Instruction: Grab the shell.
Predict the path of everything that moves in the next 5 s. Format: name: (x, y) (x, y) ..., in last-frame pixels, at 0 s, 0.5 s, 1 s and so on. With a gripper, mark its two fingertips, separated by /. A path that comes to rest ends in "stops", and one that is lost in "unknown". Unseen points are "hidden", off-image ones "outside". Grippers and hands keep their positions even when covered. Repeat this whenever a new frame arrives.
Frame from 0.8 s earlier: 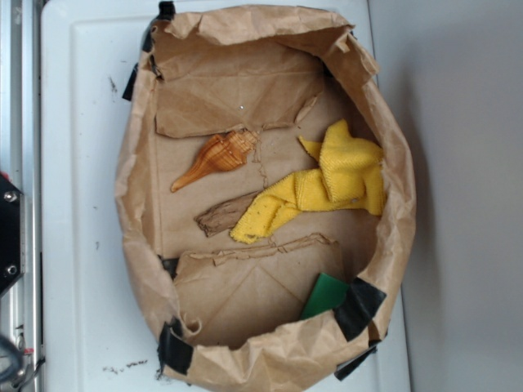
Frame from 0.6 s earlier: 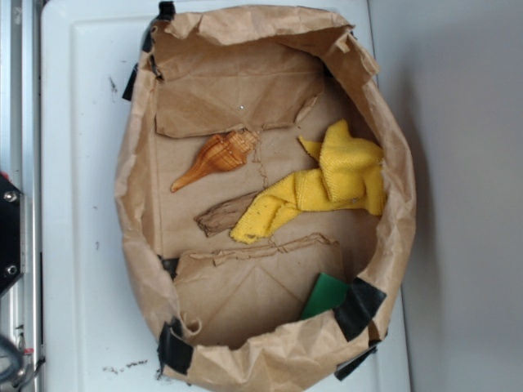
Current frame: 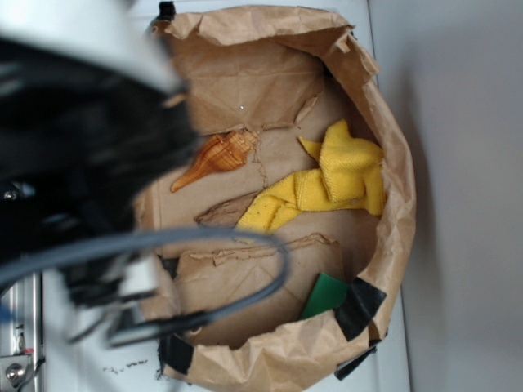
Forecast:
robot gripper: (86, 233)/(147, 229) (216, 180)/(270, 180) (219, 175)/(270, 175) (212, 195)/(254, 195) (195, 176)/(233, 176) (189, 154)/(227, 154) (197, 159)/(233, 159) (205, 164)/(240, 164) (213, 169)/(246, 169) (209, 166)/(237, 166) (206, 161)/(235, 161)

